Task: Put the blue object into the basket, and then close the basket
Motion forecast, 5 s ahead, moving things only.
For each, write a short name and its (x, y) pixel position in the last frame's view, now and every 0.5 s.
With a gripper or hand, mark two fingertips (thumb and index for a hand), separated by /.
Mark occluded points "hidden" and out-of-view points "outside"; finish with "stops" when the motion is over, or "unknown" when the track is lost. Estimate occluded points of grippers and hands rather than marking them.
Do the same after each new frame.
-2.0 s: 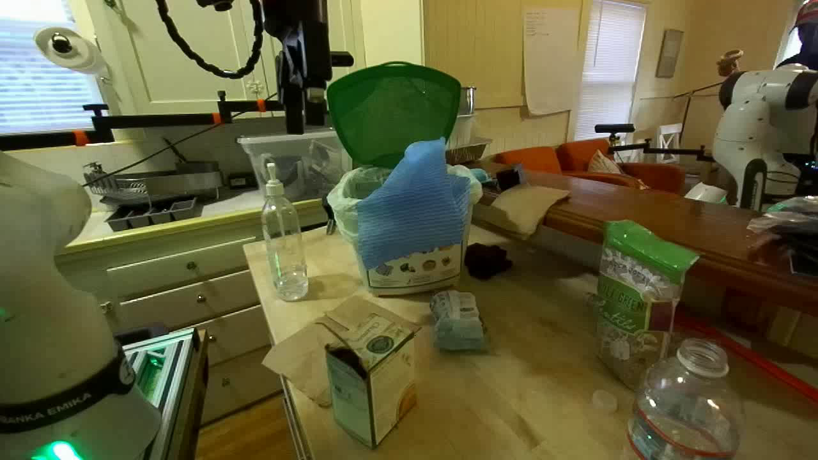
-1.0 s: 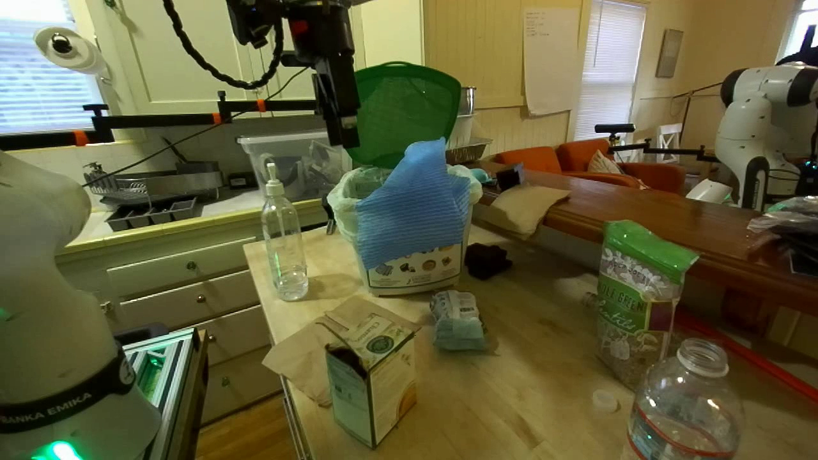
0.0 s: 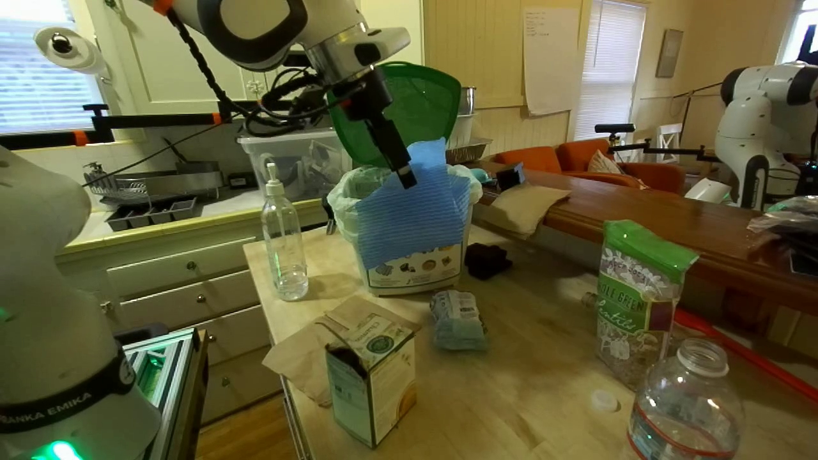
blue cloth: (413, 210) (413, 210) (413, 208) (414, 188) (400, 166) (387, 173) (389, 192) (394, 199) (402, 202) stops
gripper: (411, 186)/(398, 171) (424, 196)/(411, 181) (425, 190)/(420, 186) (426, 168)/(426, 168) (409, 138)/(409, 138) (396, 151)/(396, 150) (397, 188)/(397, 188) (418, 210)/(418, 210) (433, 205)/(425, 198) (426, 171)/(408, 158) (415, 139)/(395, 130)

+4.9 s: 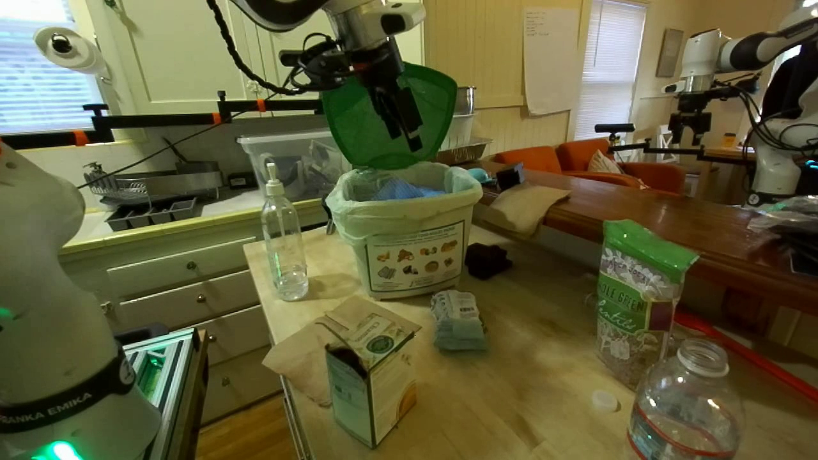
green bin lid: (389, 114) (389, 114) (389, 114) (389, 114) (389, 114) (392, 114) (394, 114) (394, 114) (396, 115) (399, 151) (401, 188)
hand on the right: outside outside outside outside outside (743, 107)/(735, 115) (722, 107)/(715, 115) (730, 118)/(724, 123) (736, 119)/(729, 125) (723, 111)/(716, 117) (712, 105)/(704, 111)
gripper: (417, 150)/(398, 139) (405, 106)/(384, 101) (389, 71)/(366, 68) (377, 65)/(351, 53) (374, 84)/(351, 67) (373, 93)/(354, 76) (373, 90)/(357, 71) (375, 94)/(362, 74) (375, 98)/(366, 81) (370, 116)/(363, 109) (358, 126)/(352, 128)

